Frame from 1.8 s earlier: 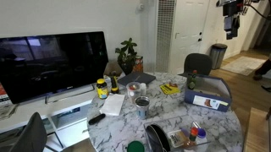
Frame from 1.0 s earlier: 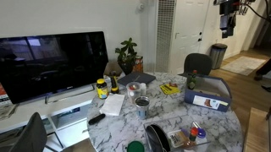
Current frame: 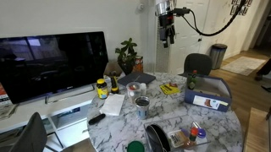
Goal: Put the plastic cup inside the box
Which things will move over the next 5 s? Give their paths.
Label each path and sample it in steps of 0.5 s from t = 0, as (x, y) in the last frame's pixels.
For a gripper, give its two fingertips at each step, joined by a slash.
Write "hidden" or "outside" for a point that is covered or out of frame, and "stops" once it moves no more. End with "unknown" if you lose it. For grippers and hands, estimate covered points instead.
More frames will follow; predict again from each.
clear plastic cup: (134, 92) (134, 92) (134, 92) (134, 92) (134, 92) (134, 92) (134, 92) (134, 92) (132, 92) (133, 87) (135, 81)
gripper: (173, 44)/(167, 47) (165, 50)/(159, 52) (153, 68)/(145, 71) (151, 67)/(143, 69) (148, 75)/(140, 78) (146, 81)/(138, 84) (146, 82)/(138, 85) (145, 88)/(141, 90) (139, 87)/(139, 88) (136, 82)/(135, 82) (142, 77)/(141, 77)

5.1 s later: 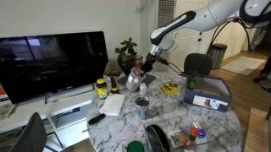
clear plastic cup: (135, 79) (134, 80) (140, 73) (148, 66) (173, 68) (181, 65) (191, 70) (200, 75) (204, 80) (206, 83) (207, 83)
gripper: (143, 77)/(142, 77) (142, 77)/(141, 77) (143, 73)/(143, 73) (157, 64)/(157, 64) (183, 66)/(183, 66) (191, 64)/(190, 64) (207, 67)/(206, 66) (212, 70)/(212, 70) (213, 77)/(212, 77) (216, 81)/(215, 80) (218, 79)/(217, 79)

